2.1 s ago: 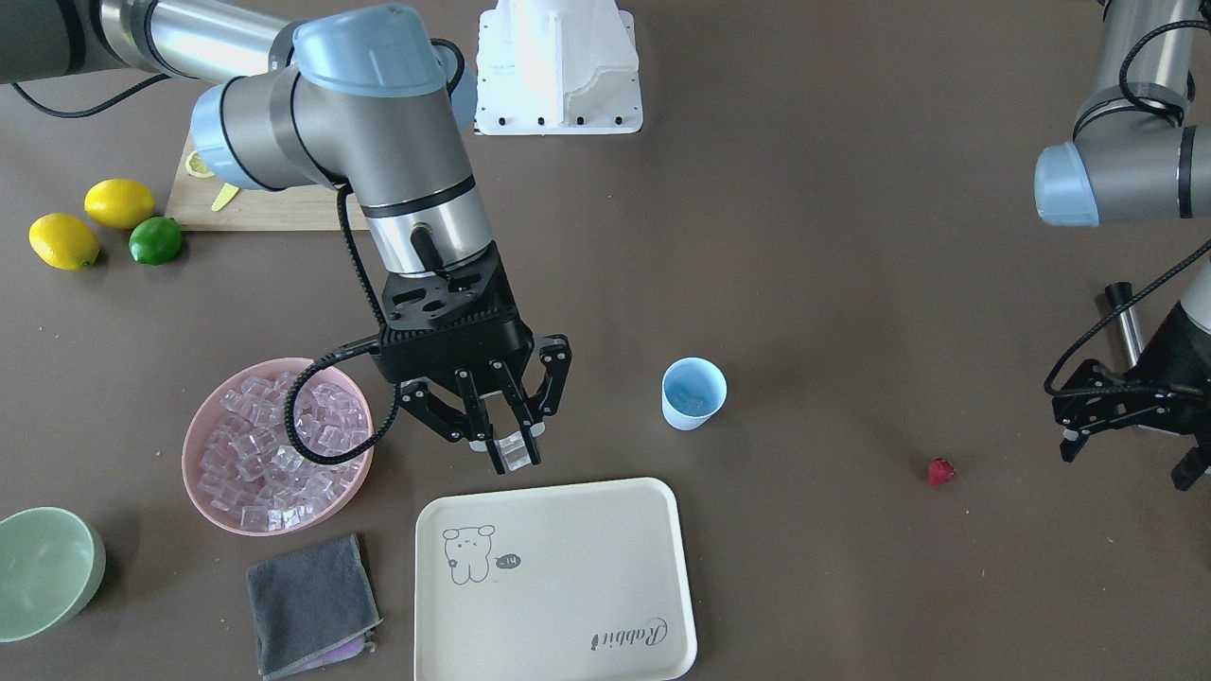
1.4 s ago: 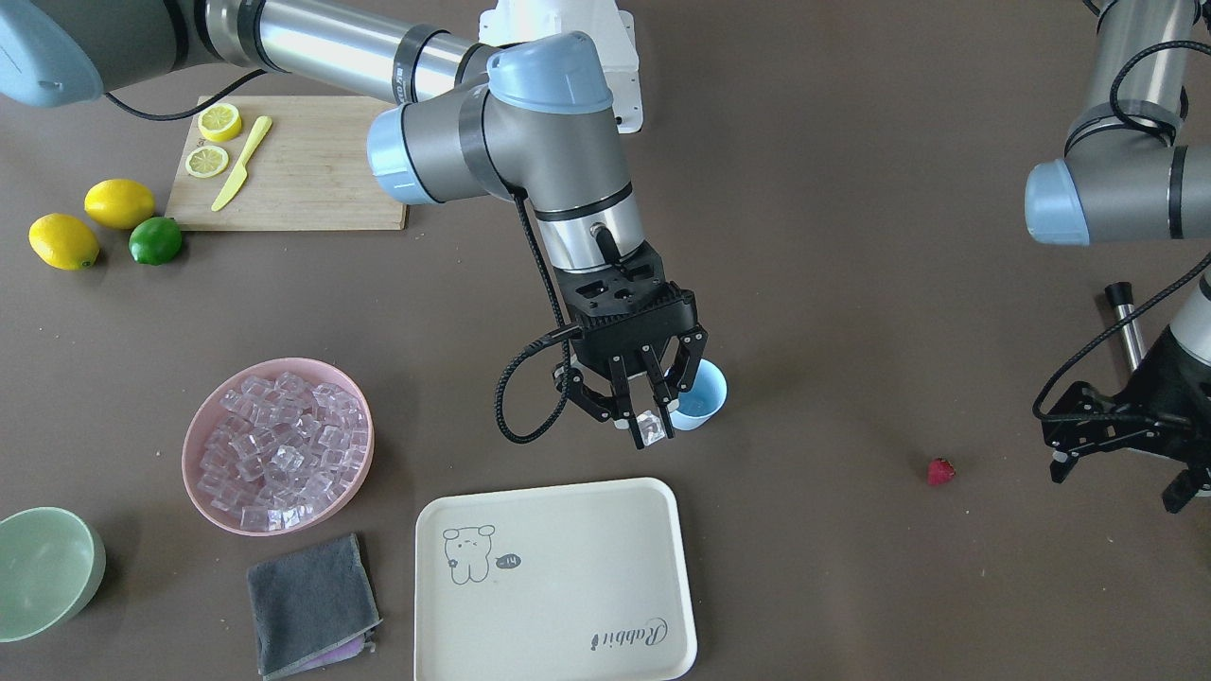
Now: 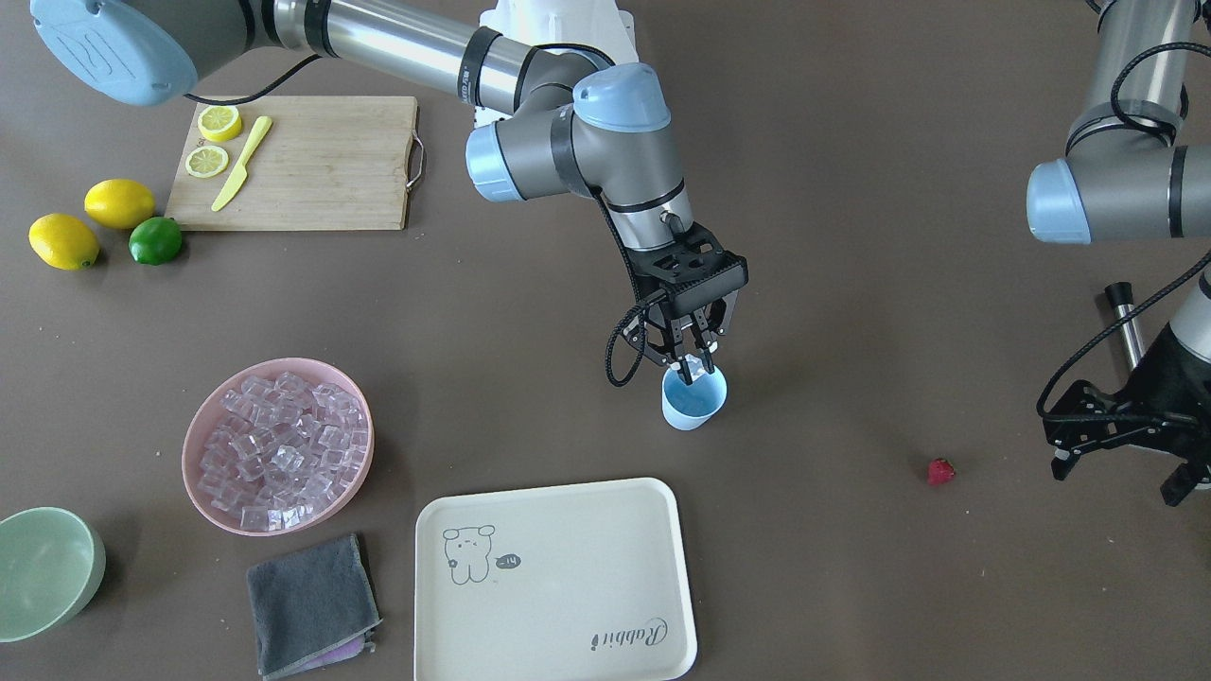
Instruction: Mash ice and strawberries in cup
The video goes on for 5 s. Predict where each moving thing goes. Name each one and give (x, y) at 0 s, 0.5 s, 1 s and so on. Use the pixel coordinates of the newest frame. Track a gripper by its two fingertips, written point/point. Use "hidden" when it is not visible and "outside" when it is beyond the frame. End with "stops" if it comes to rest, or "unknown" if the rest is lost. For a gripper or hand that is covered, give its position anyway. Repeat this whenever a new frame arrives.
clear ice cube: (694, 367) (694, 377) (693, 387) (693, 397) stops
robot's left gripper: (1163, 497)/(1060, 472) (1163, 496)/(1061, 471) (1163, 497)/(1061, 472) (1160, 496)/(1058, 469) (1155, 492)/(1055, 472) (1110, 493)/(1018, 475) (1050, 489)/(968, 463) (1027, 477)/(953, 441) (1005, 467)/(940, 428) (980, 476)/(919, 436) (967, 484)/(910, 446)
robot's right gripper: (709, 372)/(692, 381) (724, 376)/(707, 385) (739, 373)/(685, 404) (676, 414)/(604, 457) (503, 438)/(414, 484) (211, 440)/(104, 484) (7, 451)/outside outside outside outside outside

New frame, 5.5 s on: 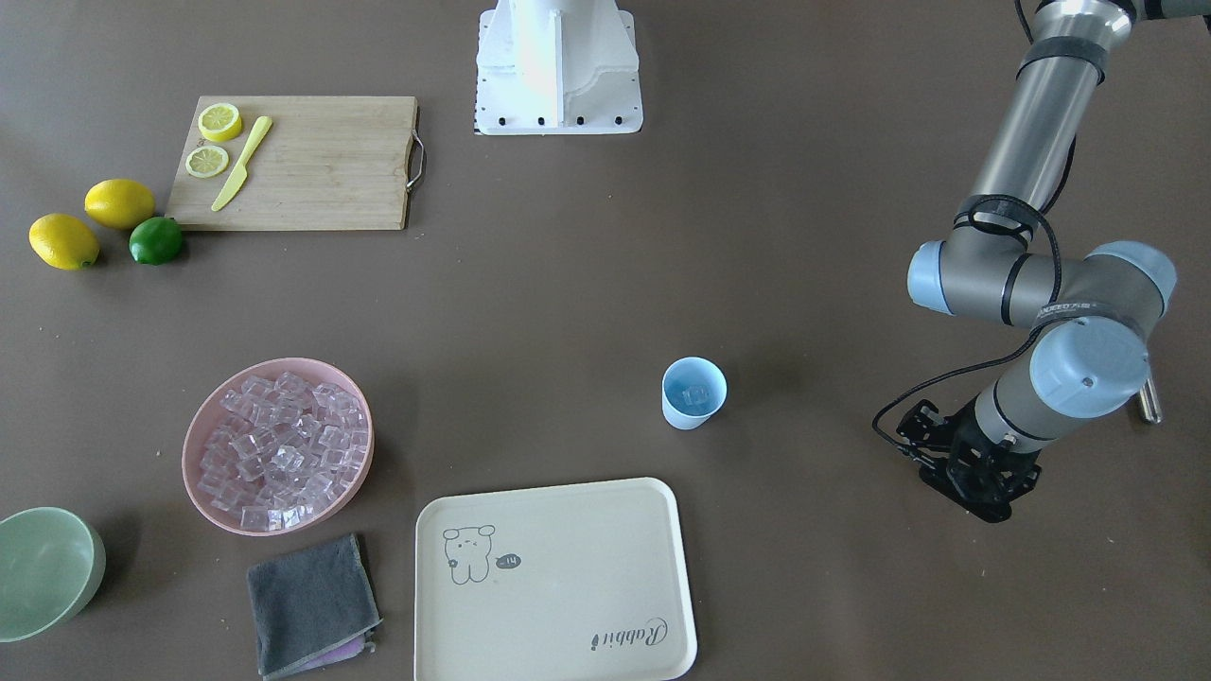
red strawberry: hidden hidden hidden hidden (845, 476) (783, 452) (739, 427) (712, 400) (698, 397) (693, 407) (693, 407)
robot's left gripper: (969, 483)/(914, 447) (956, 478)/(921, 454) (952, 478)/(930, 463) (926, 491)/(901, 476) (851, 479)/(823, 464) (772, 448)/(748, 431) (721, 415)/(699, 399) (713, 396)/(694, 381) (715, 394)/(694, 377) (745, 407)/(687, 362) (860, 439)/(788, 397)

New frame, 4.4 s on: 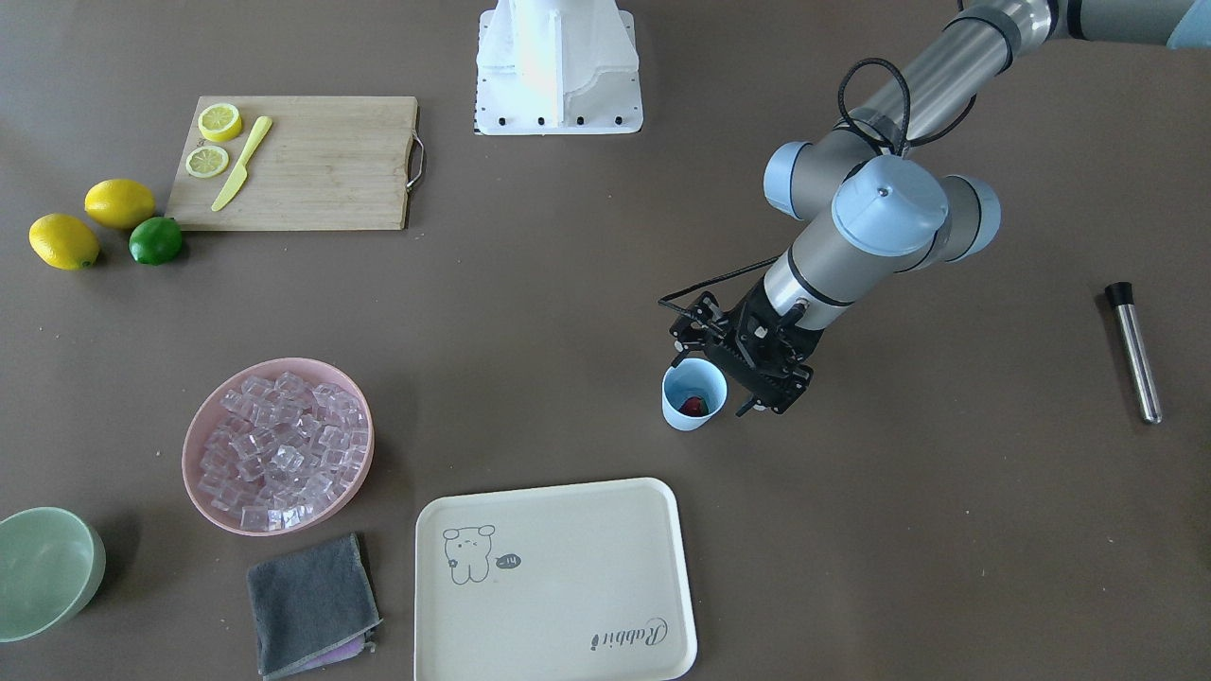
robot's left gripper: (735, 404)/(684, 363) (818, 432)/(750, 388) (1016, 450)/(934, 426) (1201, 431)/(1120, 433) outside/(1205, 391) outside/(1196, 377) (1198, 370)/(1135, 372) (1183, 370)/(1121, 368) (1188, 386)/(1128, 385) (1192, 402)/(1134, 402) (1186, 409)/(1133, 409)

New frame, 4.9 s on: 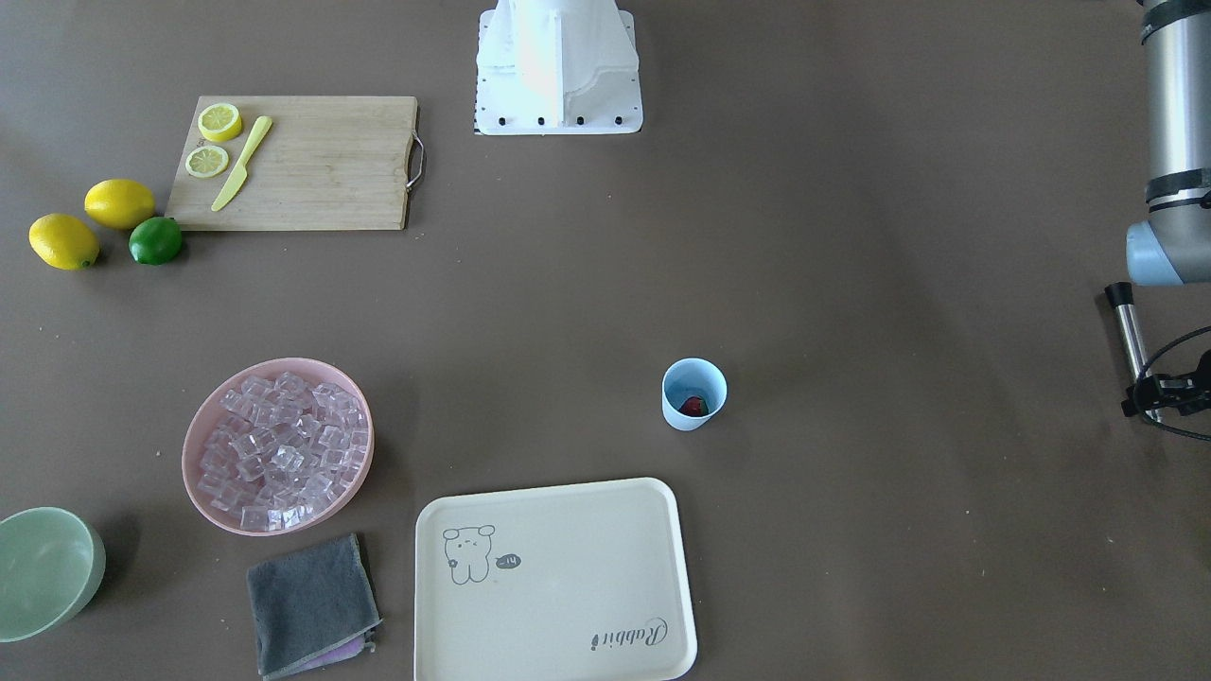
steel muddler with black tip: (1133, 352) (1133, 352) (1133, 356) (1133, 368) (1124, 387) (1102, 414) (1081, 442) (992, 428) (876, 397) (760, 365) (723, 381)
robot's left gripper: (1187, 408)/(1134, 408) (1181, 412)/(1135, 411) (1166, 413)/(1142, 413) (1164, 424)/(1145, 424) (1187, 457)/(1165, 455) (1176, 504)/(1150, 496) (1142, 517)/(1110, 502) (998, 484)/(970, 465) (851, 436)/(828, 414) (741, 396)/(723, 373) (740, 420)/(723, 399)

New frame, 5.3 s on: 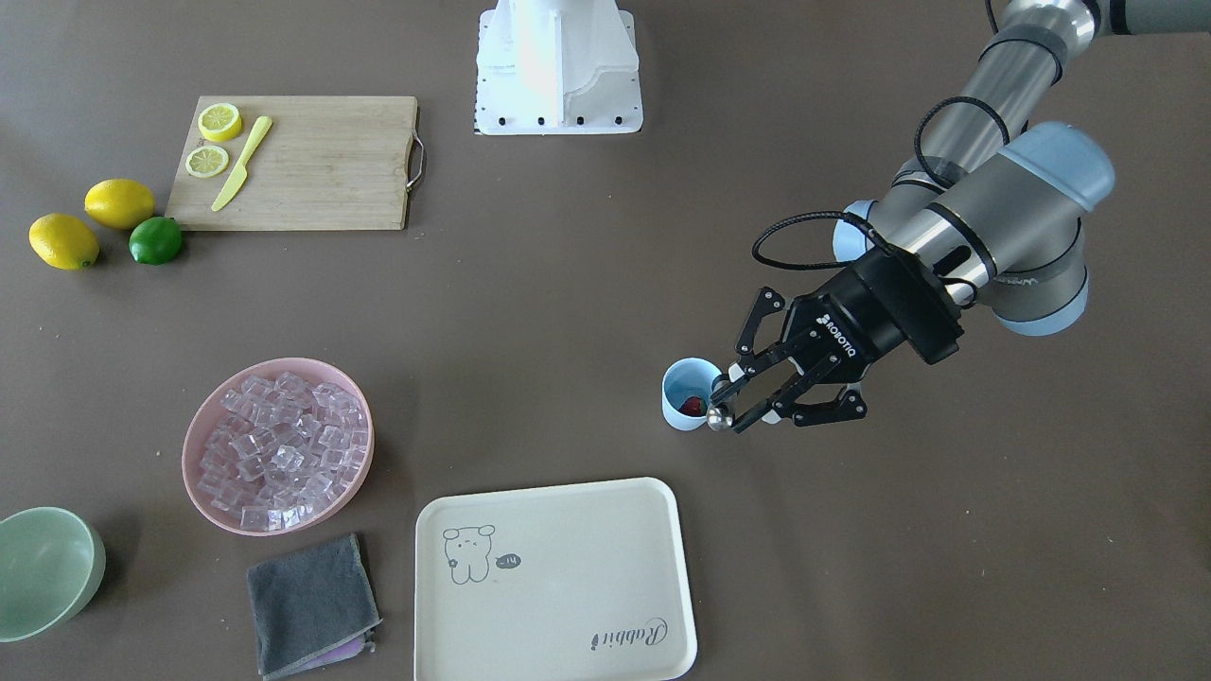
steel muddler with black tip: (721, 405) (726, 386) (730, 366) (731, 352) (727, 351) (718, 362) (708, 375) (701, 385) (699, 391) stops
robot's left gripper: (730, 423)/(713, 401) (752, 401)/(734, 376) (756, 379)/(738, 353) (758, 357)/(742, 330) (750, 362)/(736, 336) (740, 382)/(726, 357) (723, 387)/(709, 363) (726, 402)/(712, 379) (725, 409)/(710, 387) stops

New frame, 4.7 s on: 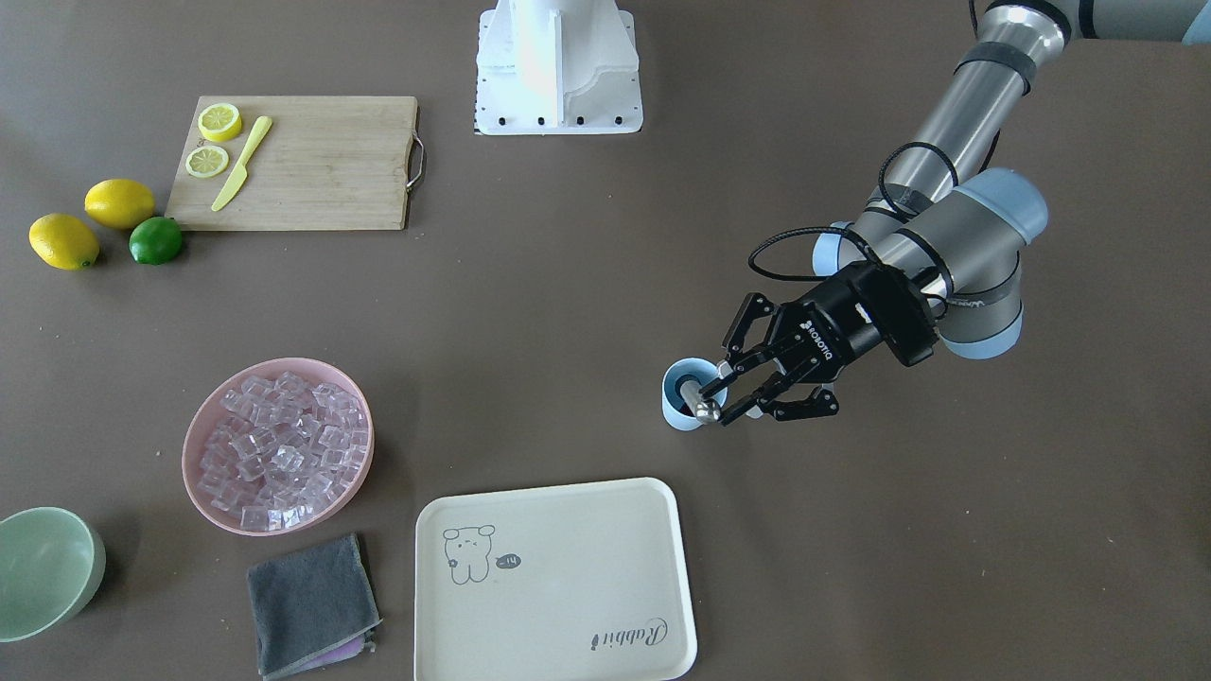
steel muddler with black tip: (696, 399) (702, 397) (708, 394) (709, 395) (708, 397) (767, 407) (833, 418) (911, 424) (1050, 398) (1137, 369) (1171, 340)
robot's left gripper: (716, 416)/(701, 395) (720, 408)/(705, 385) (734, 407)/(719, 384) (732, 409)/(717, 387) (730, 413)/(715, 392) (717, 409)/(702, 388) (759, 410)/(742, 386) (968, 477)/(946, 456) (1150, 468)/(1129, 455) (1203, 425)/(1185, 420) outside

